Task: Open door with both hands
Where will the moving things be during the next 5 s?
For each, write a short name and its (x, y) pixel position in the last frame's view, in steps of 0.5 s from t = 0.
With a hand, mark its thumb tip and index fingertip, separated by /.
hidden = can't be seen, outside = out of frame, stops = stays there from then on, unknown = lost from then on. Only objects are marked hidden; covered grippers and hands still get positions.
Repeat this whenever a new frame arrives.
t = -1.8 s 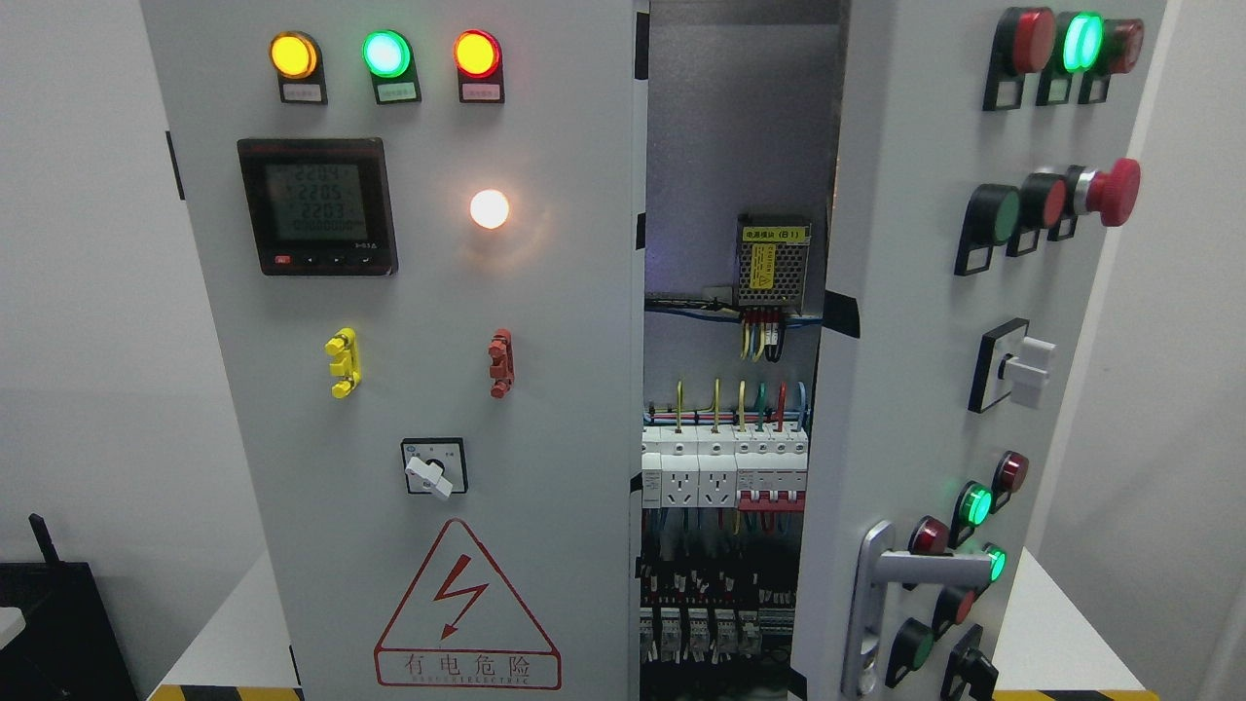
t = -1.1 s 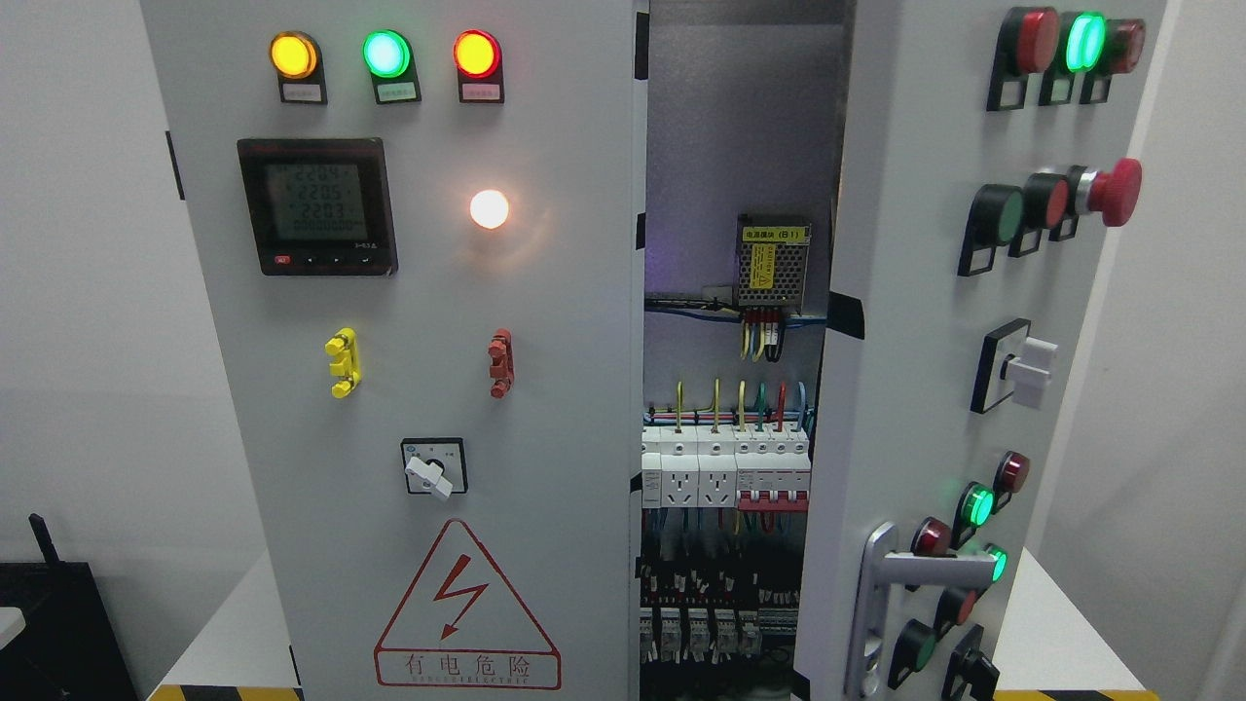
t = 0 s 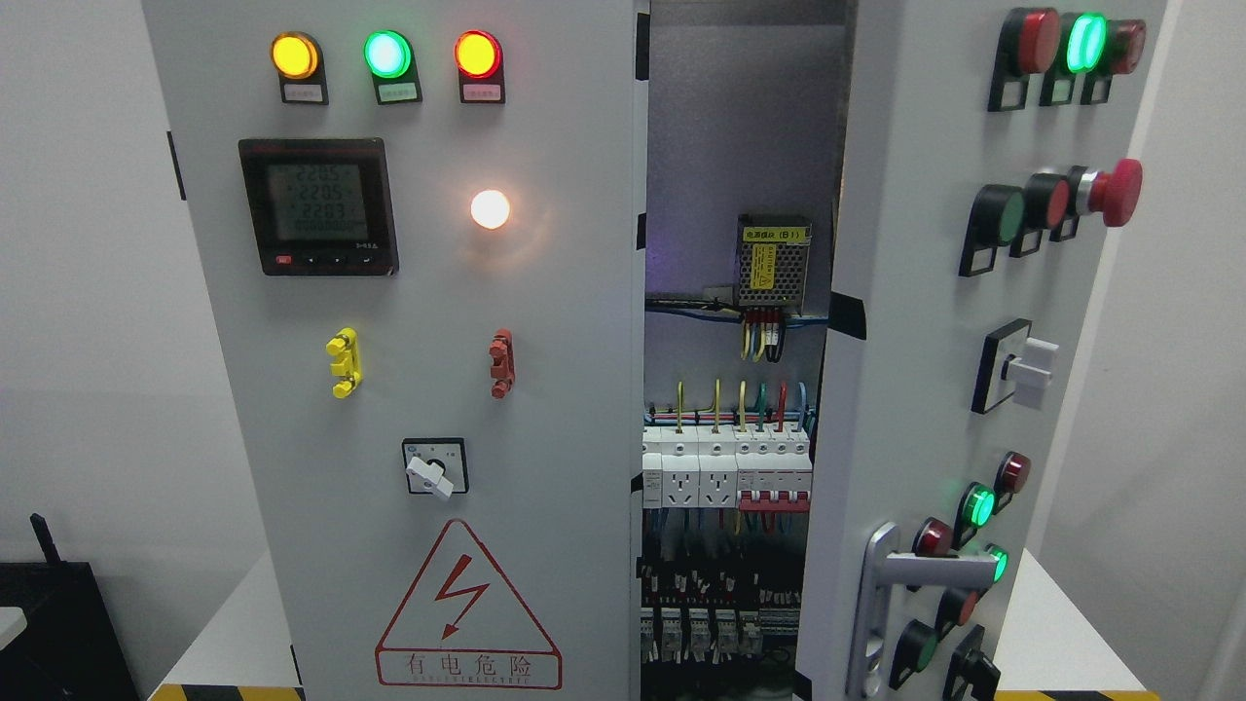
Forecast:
grey cabinet door with handle and buttons: (968, 335) (968, 335) (968, 335) (968, 335) (968, 335) (968, 335) (968, 335) (968, 335) (968, 335) (990, 336) (1059, 345)
left robot hand: outside outside outside outside (39, 273)/(195, 255) (160, 275)/(317, 273) (362, 279)/(523, 304) (565, 282)/(728, 335) (715, 298)/(850, 357) (826, 298)/(942, 358) (946, 313)/(1053, 375)

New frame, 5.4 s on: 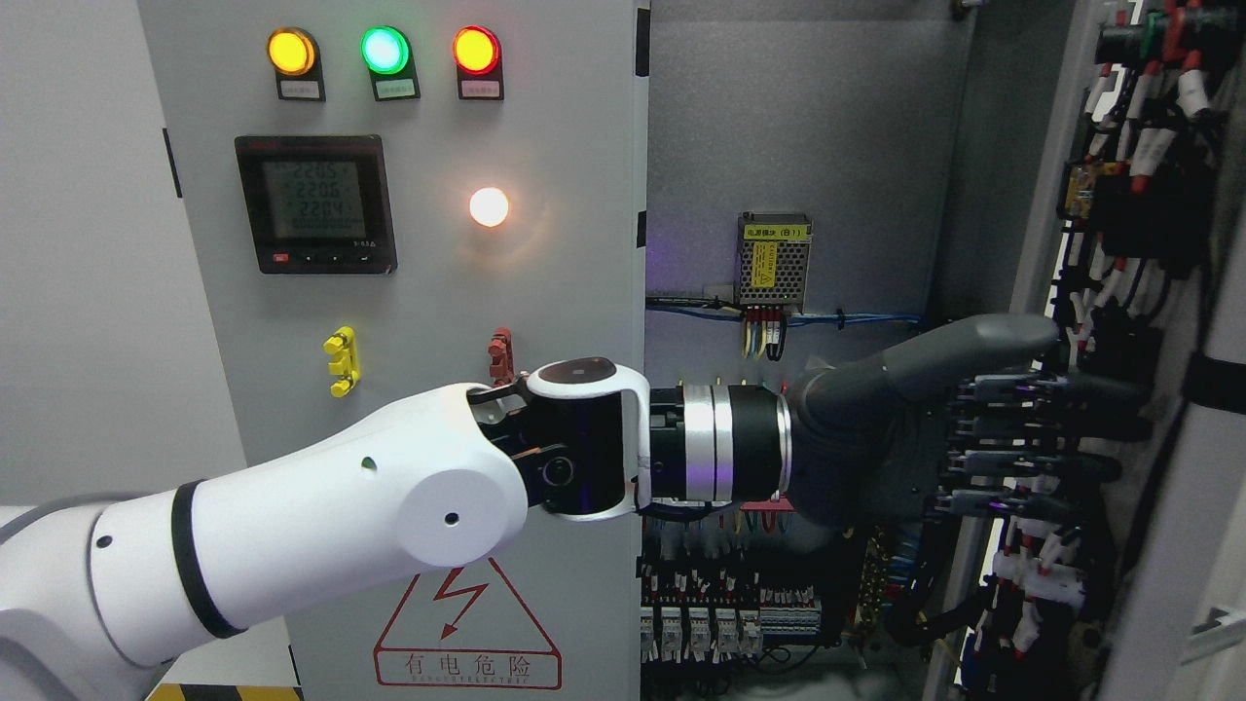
grey cabinet door with handle and buttons: (1129, 358) (1141, 366) (1150, 372) stops
left robot hand: (1055, 333)/(1147, 397) (1173, 363)/(1207, 441) (1244, 405)/(1244, 486) (1244, 458)/(1244, 530) (1244, 442)/(1244, 515) (1084, 464)/(1130, 529) (745, 561)/(852, 600) outside outside outside outside

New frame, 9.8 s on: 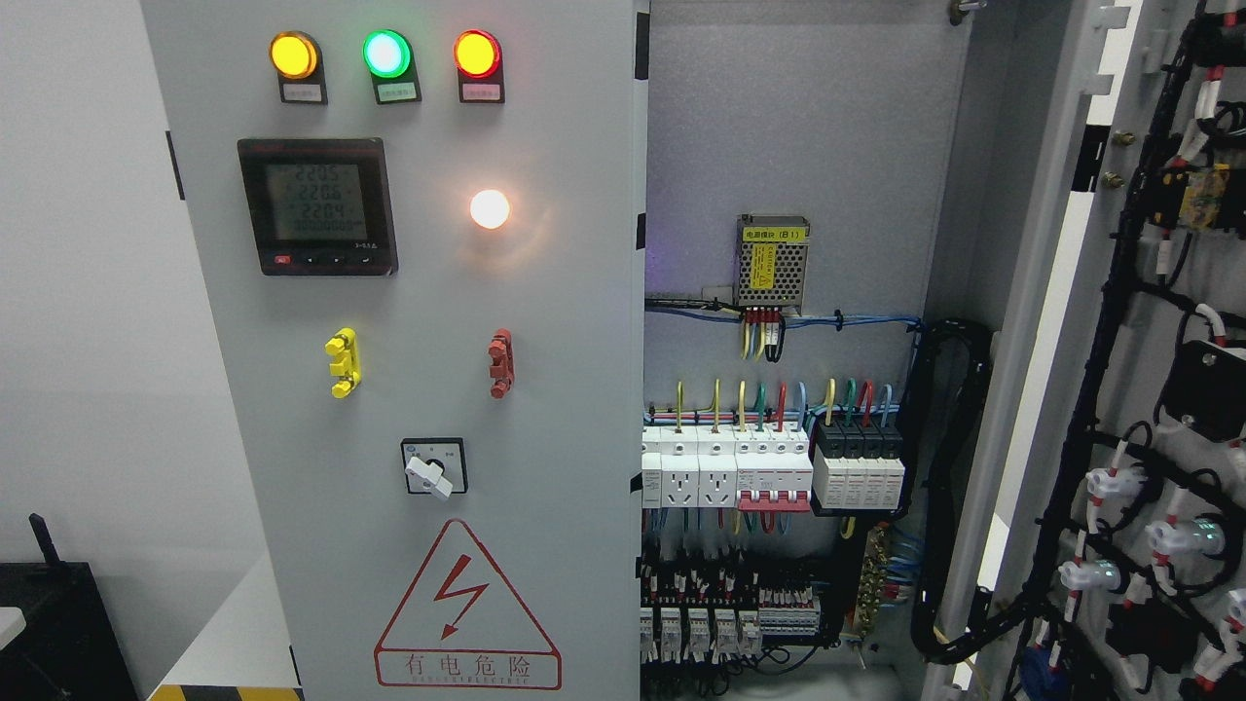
right robot hand: outside outside outside (689, 699)/(699, 613) (676, 659)/(689, 581) (670, 625)/(681, 555) (660, 606)/(669, 544) (654, 595)/(660, 536) (648, 590)/(652, 531) (643, 589)/(645, 530) (637, 588)/(638, 530)

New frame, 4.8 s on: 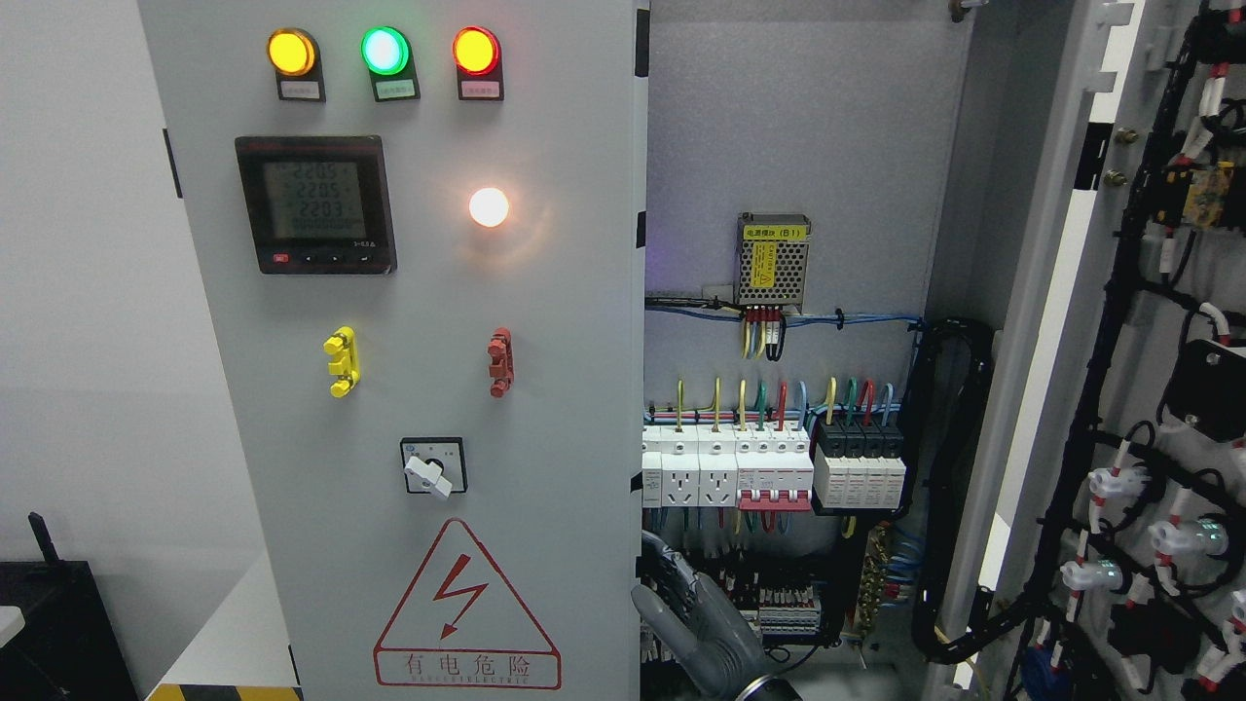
grey cabinet door with meter and warning sign: (428, 331) (428, 331) (428, 331) (427, 331) (426, 331) (424, 331) (421, 331) (421, 331) (416, 331) (405, 331) (386, 331)
right robot hand: (637, 590)/(639, 532) (638, 584)/(637, 528) (634, 582)/(635, 531) (630, 582)/(633, 536) (629, 580)/(633, 539) (624, 581)/(632, 542) (618, 589)/(627, 549) (609, 601)/(625, 562) (599, 614)/(619, 574) (579, 642)/(599, 597) (555, 682)/(571, 630)

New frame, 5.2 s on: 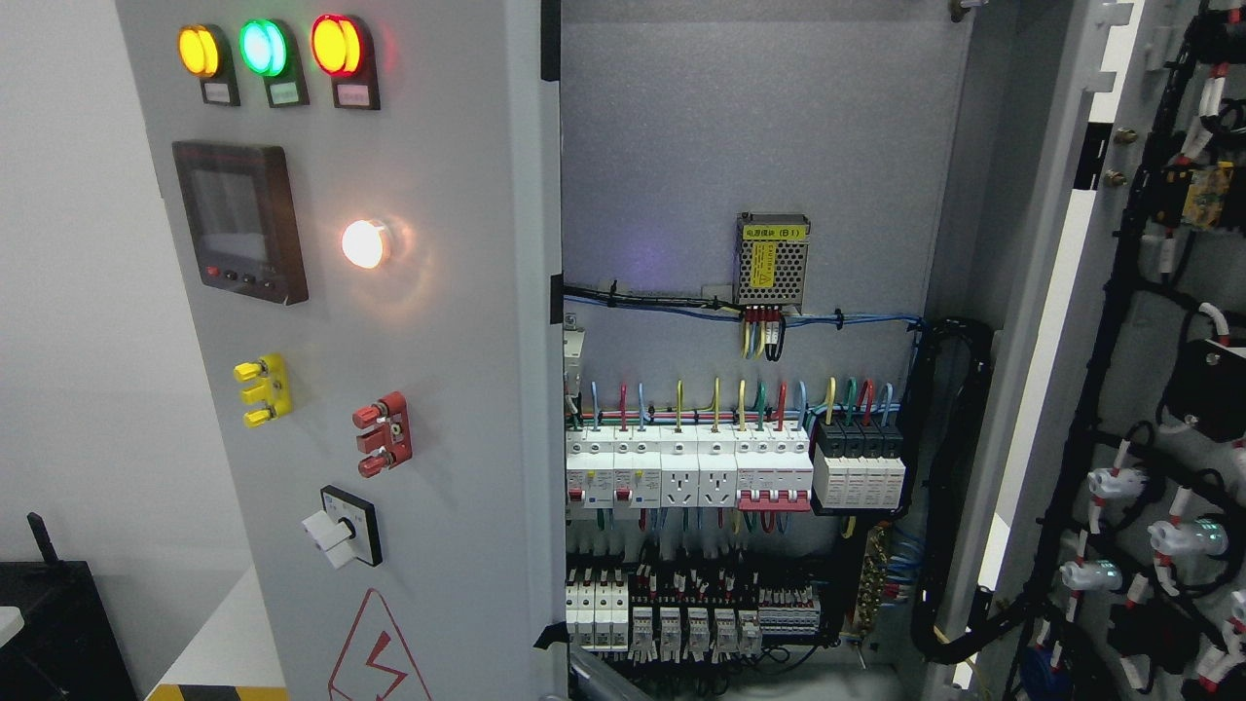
grey cabinet door with meter and warning sign: (378, 331) (340, 331) (280, 332) (193, 336) (139, 345) (131, 357) (124, 369) stops
right robot hand: (545, 699)/(559, 644) (522, 699)/(537, 664) outside outside outside outside outside outside outside outside outside

